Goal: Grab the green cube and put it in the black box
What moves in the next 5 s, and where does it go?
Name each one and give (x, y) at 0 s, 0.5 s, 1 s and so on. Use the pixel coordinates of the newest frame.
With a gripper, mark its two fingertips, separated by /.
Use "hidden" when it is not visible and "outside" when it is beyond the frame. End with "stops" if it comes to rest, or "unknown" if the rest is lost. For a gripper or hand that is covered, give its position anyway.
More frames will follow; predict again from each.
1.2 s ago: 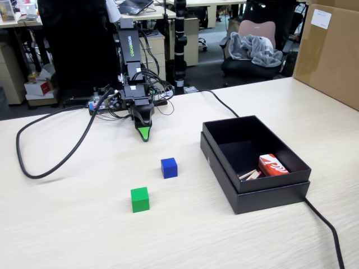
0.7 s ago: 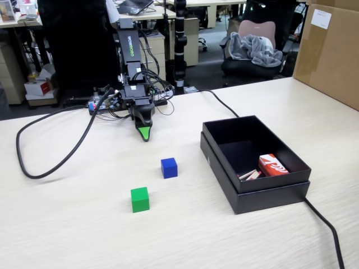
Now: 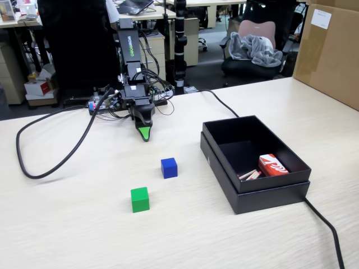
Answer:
green cube: (140, 200) (140, 200) (140, 200) (140, 200) (140, 200) (140, 200) (140, 200) (140, 199) (141, 183) (181, 132) (221, 129)
black robot gripper: (146, 141)/(146, 139) (146, 141)/(146, 139) (142, 132)/(143, 126) (140, 148)/(142, 144) (138, 170)/(140, 170) (137, 189)/(139, 193) (138, 193)/(139, 205) (137, 196)/(138, 208) (138, 184)/(137, 193) (178, 139)/(183, 139) (219, 138)/(227, 134)

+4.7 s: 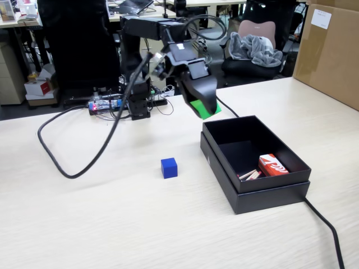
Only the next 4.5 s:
green cube: (208, 108) (230, 144) (231, 152) stops
black robot gripper: (204, 118)/(213, 114) (228, 151)/(237, 147) (227, 155)/(242, 147) (204, 126)/(215, 111) (170, 113)/(176, 95) (151, 127)/(152, 113) (146, 139)/(146, 136) (145, 142)/(145, 140) stops

